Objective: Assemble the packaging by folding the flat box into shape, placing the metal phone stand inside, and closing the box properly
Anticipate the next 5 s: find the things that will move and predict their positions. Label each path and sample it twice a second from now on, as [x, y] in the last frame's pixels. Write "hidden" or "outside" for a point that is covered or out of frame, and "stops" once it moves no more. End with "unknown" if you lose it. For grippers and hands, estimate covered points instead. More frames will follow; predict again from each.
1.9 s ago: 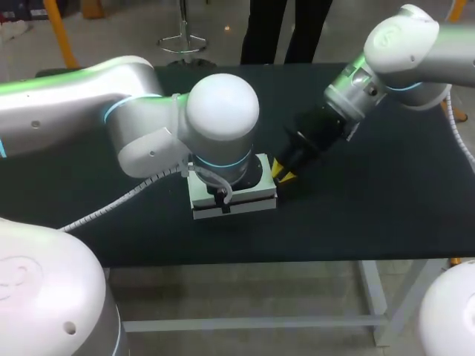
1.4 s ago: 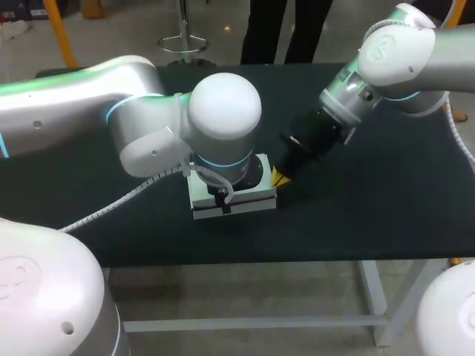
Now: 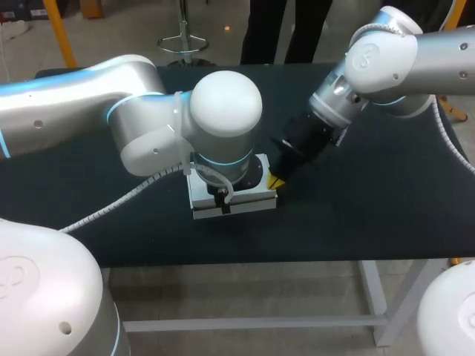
robot's left gripper: [219, 193] [219, 195] [214, 190] [196, 190] [197, 192] [198, 195] [200, 195] [201, 197] [204, 193] [211, 196] [217, 204]
robot's right gripper: [273, 184] [273, 183] [272, 183] [272, 183] [272, 184] [272, 187] [272, 189] [275, 191] [276, 187] [303, 173] [334, 172]

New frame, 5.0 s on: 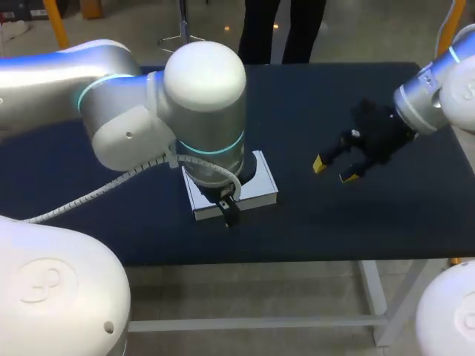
white cardboard box: [230, 184] [230, 184] [230, 184] [230, 184] [230, 184] [230, 184] [228, 177] [225, 161] [220, 142] [217, 125] [217, 109]
robot's left gripper: [217, 204] [227, 210] [232, 226] [230, 236] [236, 229] [236, 215] [234, 202] [230, 184] [223, 162] [220, 143] [221, 126]
robot's right gripper: [334, 172] [353, 173] [378, 172] [377, 174] [389, 178] [392, 185] stops

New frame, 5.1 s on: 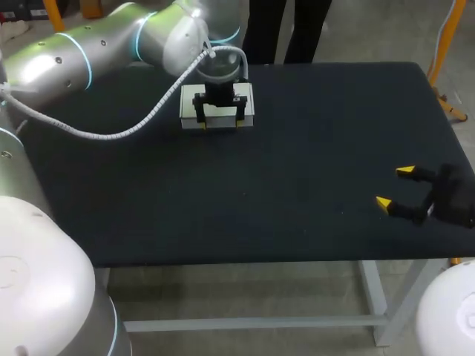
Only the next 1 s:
white cardboard box: [217, 106] [214, 93] [214, 89]
robot's left gripper: [220, 123] [216, 107] [217, 106]

